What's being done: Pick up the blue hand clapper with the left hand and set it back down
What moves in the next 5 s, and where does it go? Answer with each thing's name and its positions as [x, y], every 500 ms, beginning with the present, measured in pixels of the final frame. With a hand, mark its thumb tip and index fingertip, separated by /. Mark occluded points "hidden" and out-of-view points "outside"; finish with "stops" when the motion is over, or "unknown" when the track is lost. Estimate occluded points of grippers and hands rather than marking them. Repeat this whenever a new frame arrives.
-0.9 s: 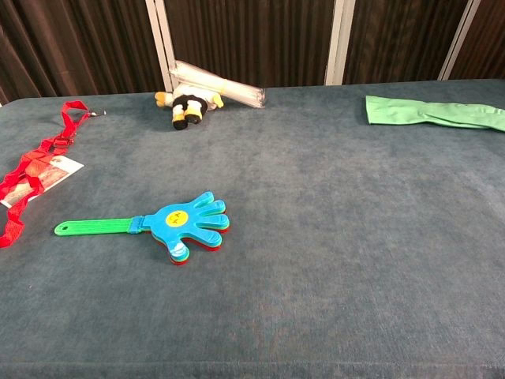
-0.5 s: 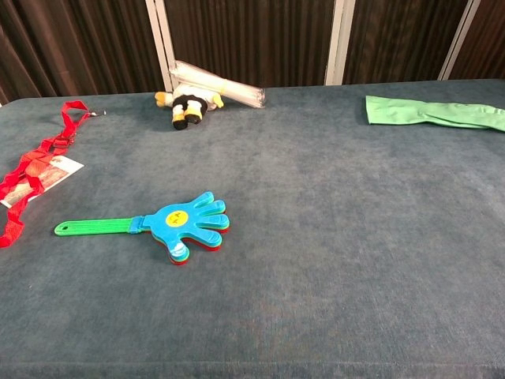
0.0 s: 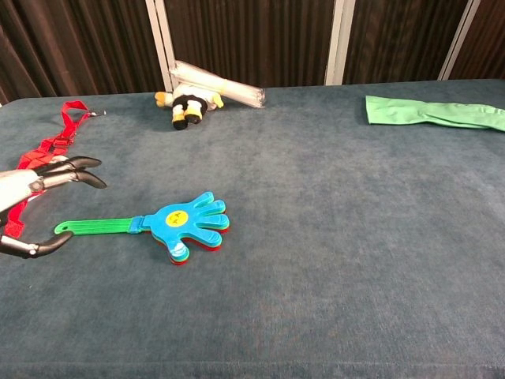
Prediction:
blue hand clapper: [160, 225] [160, 225] [160, 225] [160, 226] [160, 222] [159, 211] [156, 194] [153, 176] [130, 100] [141, 136] [158, 184]
left robot hand: [72, 233]/[106, 186] [107, 238]/[133, 204] [126, 239]/[148, 213] [134, 237]/[148, 218] [136, 233]/[147, 216] [137, 221]/[148, 203] [132, 205]/[144, 187] [128, 191]/[141, 170] [105, 130]/[115, 108] [113, 160]/[126, 140] [129, 196]/[145, 174]

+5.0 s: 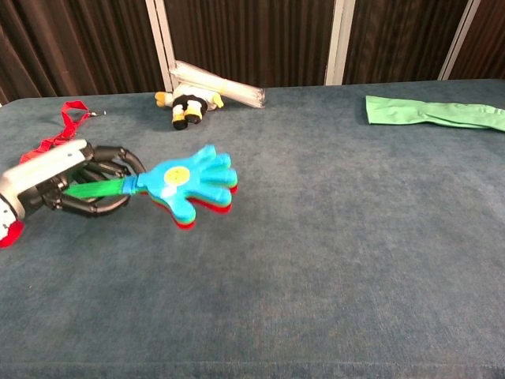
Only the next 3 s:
blue hand clapper: [158, 184] [35, 6] [140, 141] [145, 177] [151, 212] stops
left robot hand: [129, 196]/[145, 174] [24, 17]/[39, 9] [114, 156]/[129, 134] [118, 184]/[134, 167] [109, 202]/[137, 154] [89, 190]/[119, 130] outside

